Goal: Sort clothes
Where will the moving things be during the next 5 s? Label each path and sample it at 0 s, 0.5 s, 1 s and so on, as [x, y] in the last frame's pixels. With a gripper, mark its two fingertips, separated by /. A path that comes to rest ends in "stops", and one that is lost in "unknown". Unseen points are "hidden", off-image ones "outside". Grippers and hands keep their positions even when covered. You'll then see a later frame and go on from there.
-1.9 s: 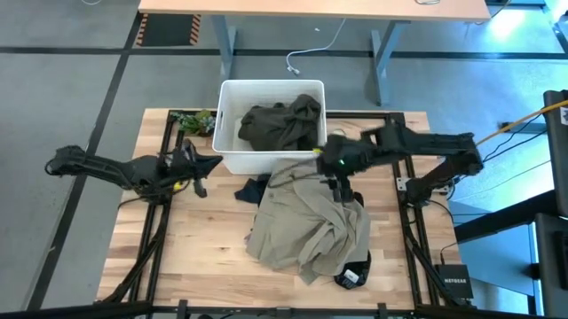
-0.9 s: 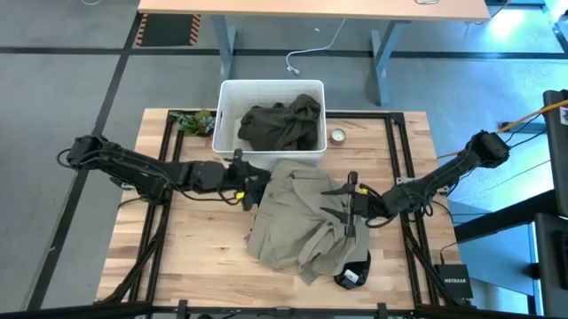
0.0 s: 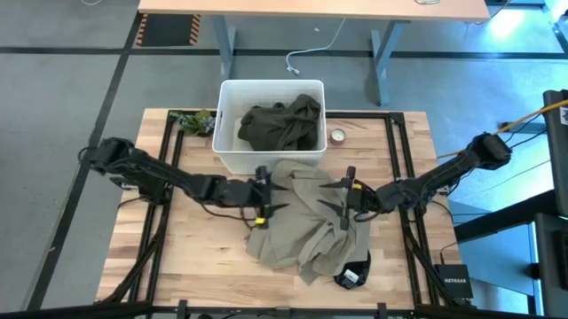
beige garment: [308, 222] [310, 226] [310, 229] [312, 230] [314, 232] [313, 231] [312, 225] [299, 207] [238, 151] [228, 122] [261, 118]
small black garment with white label: [351, 248] [352, 253] [353, 255] [354, 257] [355, 258] [354, 260] [353, 260] stops
robot's left gripper: [288, 190]/[289, 203] [295, 201]/[294, 213] [290, 202]/[290, 214] [291, 204]/[291, 206] [301, 214]/[301, 215] [294, 204]/[294, 205] [292, 190]/[292, 191] [276, 167]/[277, 168] [176, 80]/[178, 81] [162, 42]/[164, 43] [233, 20]/[234, 21]
robot's right gripper: [317, 201]/[319, 187] [315, 204]/[317, 191] [315, 204]/[317, 191] [315, 204]/[317, 190] [329, 204]/[335, 191] [334, 208]/[340, 195] [334, 205]/[340, 193] [331, 200]/[337, 188] [329, 198]/[335, 185] [321, 199]/[325, 185] [320, 198]/[325, 185]

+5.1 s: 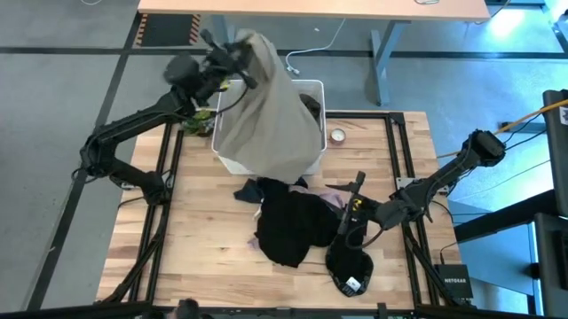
beige garment: [269, 118] [270, 134] [271, 132] [272, 131] stops
robot's left gripper: [250, 33]/[251, 34] [249, 88]/[250, 89] [239, 95]/[246, 104] [242, 138]/[244, 151] [266, 186]/[267, 198] [274, 170]/[277, 182] [283, 146]/[288, 158] [275, 124]/[282, 135] [272, 178]/[274, 191] [263, 172]/[267, 183] [275, 148]/[281, 160]

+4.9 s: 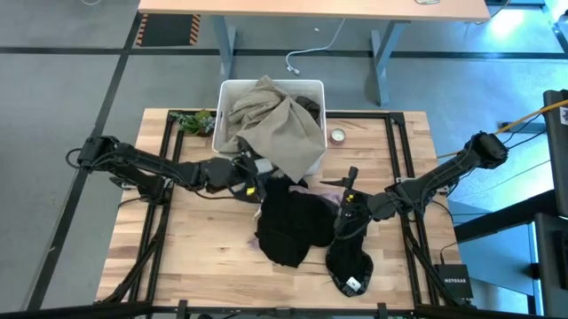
small black garment with white label: [350, 259] [350, 259] [350, 259] [350, 259] [350, 259] [350, 259] [350, 259] [350, 259] [350, 259] [348, 254] [342, 243]
robot's left gripper: [275, 153]/[280, 165] [253, 111]/[263, 119] [243, 119]/[251, 128] [249, 146]/[255, 157] [260, 175]/[260, 188] [265, 187]/[264, 200] stops
robot's right gripper: [316, 195]/[320, 182] [316, 195]/[320, 182] [316, 195]/[320, 182] [316, 195]/[320, 182] [315, 194]/[319, 181] [315, 195]/[319, 181] [315, 202]/[317, 188] [320, 203]/[324, 185] [350, 228]/[352, 210] [351, 230]/[353, 214] [355, 224]/[355, 223]

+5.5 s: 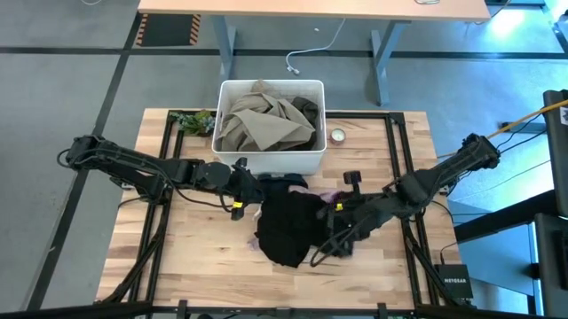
small black garment with white label: [337, 231] [304, 177] [295, 94] [293, 115] [294, 125] stops
robot's right gripper: [333, 206]/[333, 206] [307, 150]/[308, 149] [319, 56]/[320, 55] [283, 109]/[284, 107] [282, 129]/[283, 128] [292, 114]/[296, 101] [324, 138]/[327, 122] [328, 206]/[326, 192] [321, 217]/[319, 203] [310, 222]/[306, 202] [307, 215]/[305, 210]

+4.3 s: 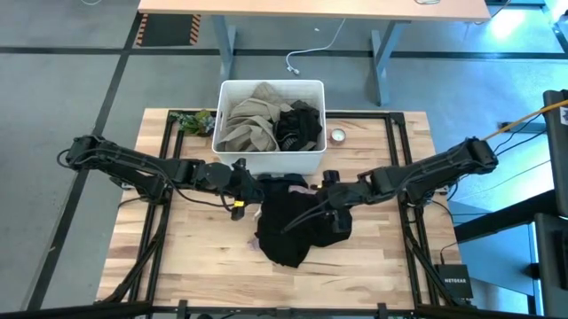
large black garment: [301, 226] [301, 226] [301, 226] [306, 212] [319, 154] [320, 103] [309, 126] [308, 132] stops
robot's right gripper: [318, 215]/[315, 196] [307, 222]/[302, 207] [307, 212]/[306, 209] [310, 192]/[309, 189] [323, 94]/[325, 90] [307, 31]/[310, 28] [281, 70]/[286, 64] [304, 91]/[312, 74] [354, 149]/[360, 133] [340, 175]/[344, 161] [323, 167]/[327, 156]

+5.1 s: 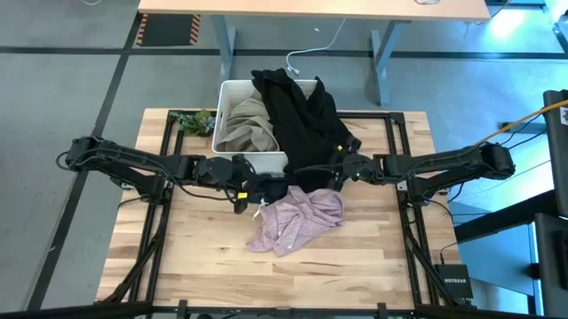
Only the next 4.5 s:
large black garment: [308, 132] [303, 118] [293, 112] [283, 109] [280, 114] stops
robot's right gripper: [324, 161]/[327, 155] [336, 128]/[336, 128] [314, 70]/[315, 69] [263, 48]/[263, 46] [283, 82]/[286, 75] [331, 113]/[335, 101] [338, 132]/[342, 122] [331, 143]/[335, 134] [330, 125]/[333, 119] [317, 107]/[317, 106]

